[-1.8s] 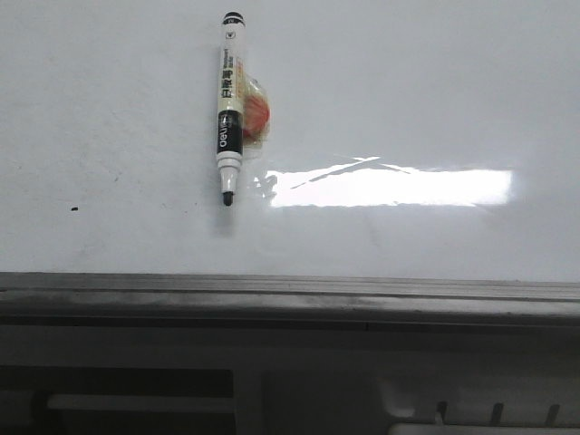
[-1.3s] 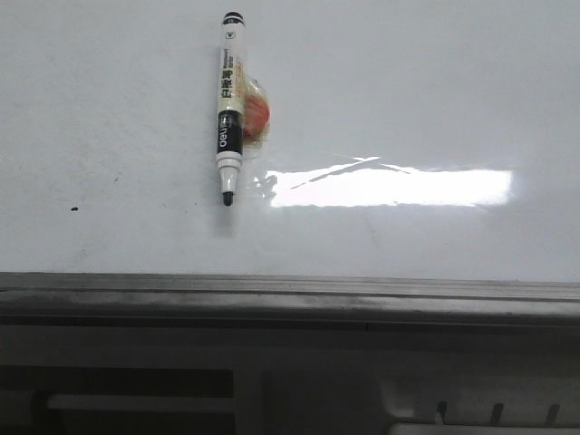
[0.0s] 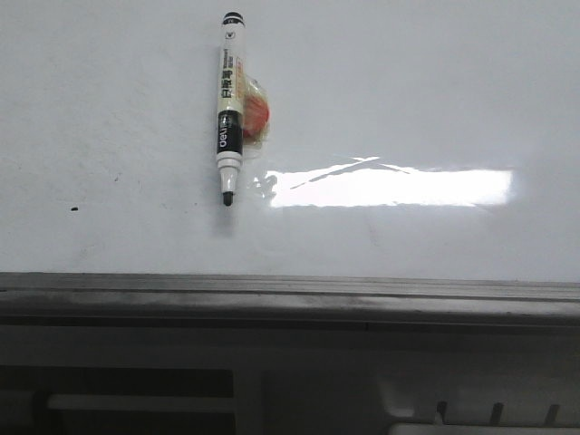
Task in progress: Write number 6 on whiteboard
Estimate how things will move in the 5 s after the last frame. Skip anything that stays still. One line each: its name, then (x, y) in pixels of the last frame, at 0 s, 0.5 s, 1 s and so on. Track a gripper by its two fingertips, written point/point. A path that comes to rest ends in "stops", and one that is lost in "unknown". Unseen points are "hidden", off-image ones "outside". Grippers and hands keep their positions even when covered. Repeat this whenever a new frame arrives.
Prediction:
whiteboard marker with taped red magnet: (231, 109) (231, 109) (231, 109) (231, 109) (231, 109) (226, 123) (213, 158) (216, 136) (243, 116) (248, 143) (335, 67)
left gripper: outside outside outside (216, 111)/(150, 130) (233, 122)/(178, 139) (226, 161)/(193, 159) (164, 231)/(164, 186) (152, 223)/(163, 161) (198, 205)/(210, 136) (197, 210)/(208, 145) outside
right gripper: outside outside outside outside outside outside (390, 198)/(417, 111) (245, 143)/(295, 59) (212, 186)/(231, 122) (240, 160)/(249, 127) (358, 69)/(349, 38)

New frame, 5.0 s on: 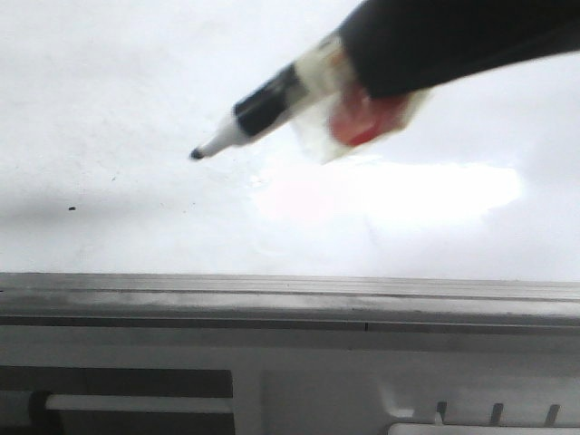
whiteboard marker with taped red magnet: (335, 67) (423, 42) (510, 17) (462, 52) (470, 132) (468, 105) (466, 77) (449, 30) (366, 62) (323, 108) (316, 104)
left gripper: outside outside outside outside outside outside outside outside (246, 186)/(252, 86) (256, 164)/(267, 108) (268, 155)/(270, 115)
right gripper: (358, 69)/(349, 38) (444, 43)/(436, 19) (530, 16)/(523, 0) (474, 50)/(469, 32) (484, 130)/(475, 110) (482, 101)/(474, 80) (481, 72)/(473, 50) outside (341, 98)/(326, 62) (347, 107)/(333, 69) (346, 107)/(329, 65)

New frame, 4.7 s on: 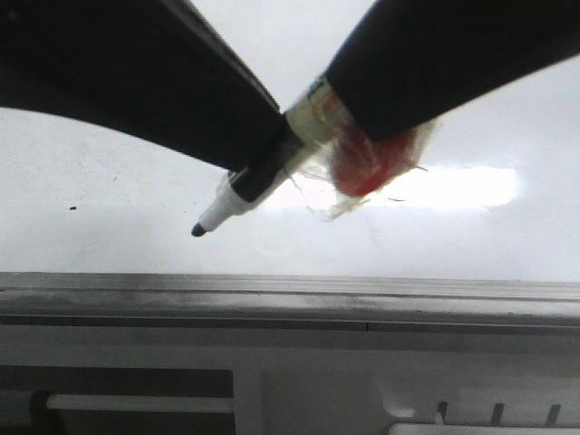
whiteboard marker with taped red magnet: (326, 113) (310, 98) (294, 84) (277, 69) (259, 84) (240, 99) (222, 114) (225, 122) (225, 127) stops
left gripper: (263, 150)/(276, 122) (271, 159)/(265, 110) (279, 169)/(254, 98) (286, 179)/(243, 86) (275, 175)/(230, 115) (263, 171)/(217, 145) (252, 168)/(205, 174) (292, 153)/(178, 174) outside outside outside
right gripper: (352, 112)/(337, 74) (343, 103)/(324, 59) (333, 93)/(311, 44) (324, 83)/(297, 29) outside outside outside outside outside outside outside

